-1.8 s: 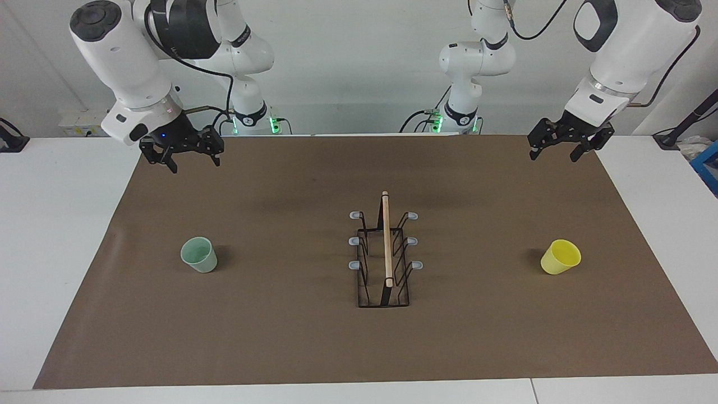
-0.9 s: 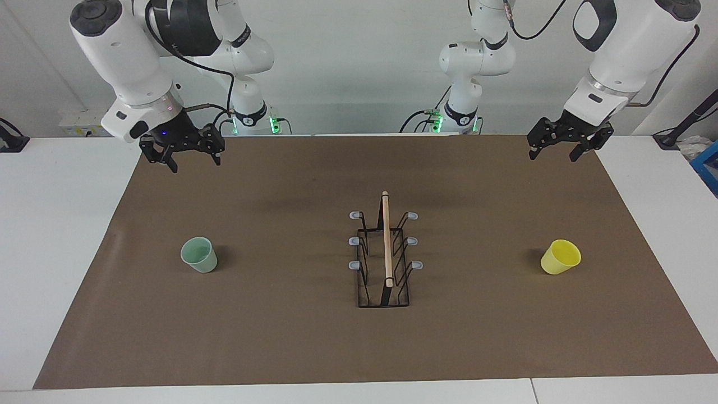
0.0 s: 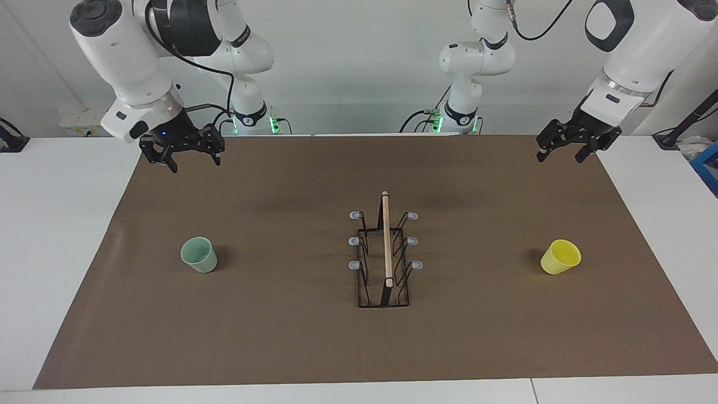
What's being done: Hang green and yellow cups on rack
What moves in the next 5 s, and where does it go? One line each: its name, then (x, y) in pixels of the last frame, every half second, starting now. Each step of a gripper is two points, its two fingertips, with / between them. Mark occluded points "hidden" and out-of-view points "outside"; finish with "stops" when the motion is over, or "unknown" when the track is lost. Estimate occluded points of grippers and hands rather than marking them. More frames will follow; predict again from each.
robot's left gripper: (542, 158)/(578, 159) (549, 171)/(575, 165) (567, 203)/(574, 186) (584, 233)/(575, 207) (594, 255)/(579, 228) (600, 267)/(581, 241) (590, 276)/(568, 250) (576, 273)/(555, 247) (565, 276)/(544, 250) (554, 279)/(539, 259) (559, 281)/(544, 262)
robot's right gripper: (177, 169)/(216, 163) (176, 169)/(216, 163) (177, 169)/(217, 163) (175, 170)/(215, 163) (170, 187)/(211, 182) (174, 227)/(212, 219) (172, 226)/(206, 212) (169, 232)/(186, 205) (201, 253)/(205, 224) (209, 266)/(211, 237) (217, 267)/(221, 240)

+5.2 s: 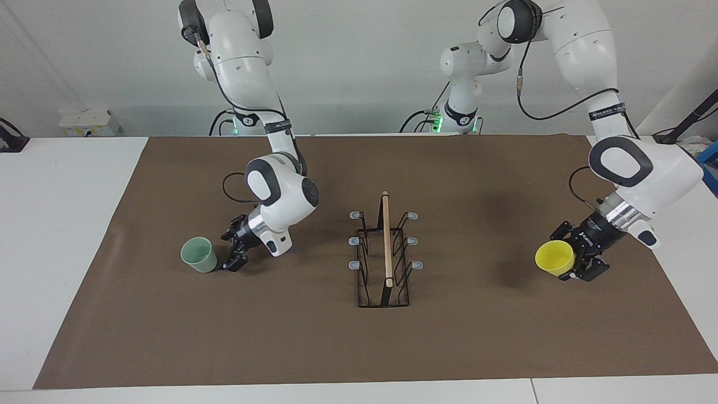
green cup: (199, 255) (199, 255) (193, 255) (187, 255) (184, 254) (179, 241) (195, 223) (216, 217) (219, 197) (241, 189) (295, 190)
yellow cup: (556, 258) (537, 235) (508, 216) (472, 210) (434, 210) (422, 210) (425, 213) (425, 213) (428, 216) (424, 220) (418, 217)
robot's left gripper: (562, 280)/(548, 260) (547, 263)/(542, 245) (511, 229)/(518, 215) (462, 229)/(480, 220) (423, 225)/(445, 220) (408, 222)/(432, 220) (413, 225)/(437, 224) (413, 225)/(437, 224) (417, 228)/(440, 228) (412, 232)/(435, 231) (407, 229)/(429, 228)
robot's right gripper: (220, 267)/(223, 241) (210, 272)/(209, 245) (198, 277)/(194, 250) (192, 274)/(189, 256) (190, 275)/(188, 257) (183, 261)/(187, 243) (202, 244)/(211, 227) (220, 238)/(233, 221) (226, 217)/(240, 198) (251, 204)/(264, 184) (302, 203)/(316, 184)

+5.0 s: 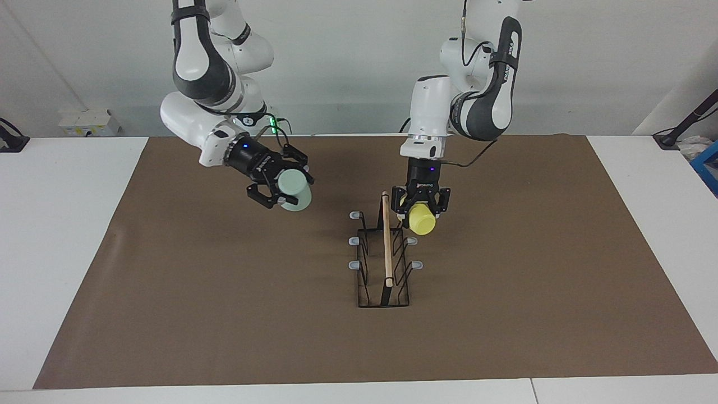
green cup: (294, 190) (330, 196) (351, 202) (362, 207) (363, 214) (363, 219) (359, 222) stops
robot's left gripper: (407, 229)/(429, 228) (406, 226)/(428, 224) (406, 226)/(429, 224) (408, 225)/(428, 222) (401, 221)/(421, 216) (396, 215)/(425, 208) (409, 206)/(442, 200) (463, 200)/(498, 199) (512, 181)/(549, 183) (533, 161)/(572, 163) (545, 161)/(584, 162)
robot's right gripper: (300, 203)/(315, 184) (335, 208)/(350, 189) (357, 214)/(371, 197) (366, 218)/(379, 201) (370, 230)/(382, 213) (369, 231)/(381, 215) (359, 236)/(378, 211) (345, 234)/(367, 212) (337, 229)/(359, 208) (329, 207)/(353, 190) (318, 199)/(341, 186)

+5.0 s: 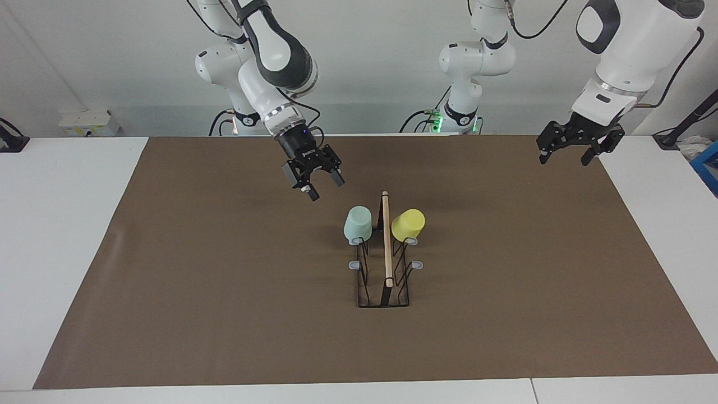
robot's right gripper: (318, 199)/(341, 185) (289, 211)/(310, 201) (286, 213)/(307, 203) (283, 213)/(305, 203) (280, 215)/(301, 205) (281, 218)/(295, 201) (268, 214)/(280, 187) (225, 211)/(251, 184) (178, 215)/(213, 195) (167, 209)/(206, 188) (160, 204)/(199, 182)

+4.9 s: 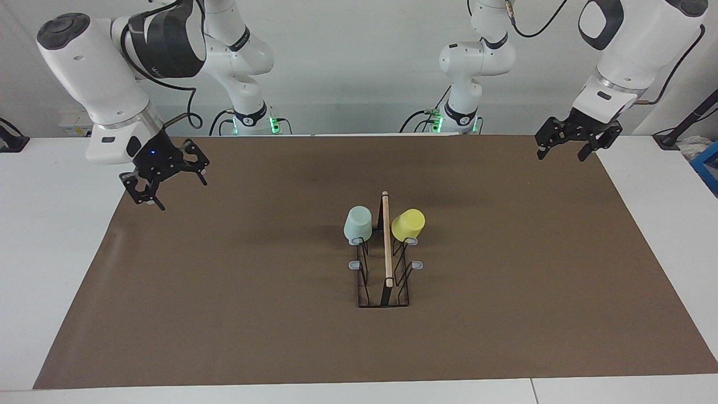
robot's right gripper: (163, 206)/(201, 184) (150, 196)/(190, 179) (160, 180)/(201, 170) (163, 176)/(204, 167) (168, 177)/(209, 168) (171, 176)/(212, 167) (168, 161)/(211, 151) (176, 158)/(218, 154) (170, 181)/(212, 180) (156, 183)/(197, 183) (158, 178)/(198, 176)

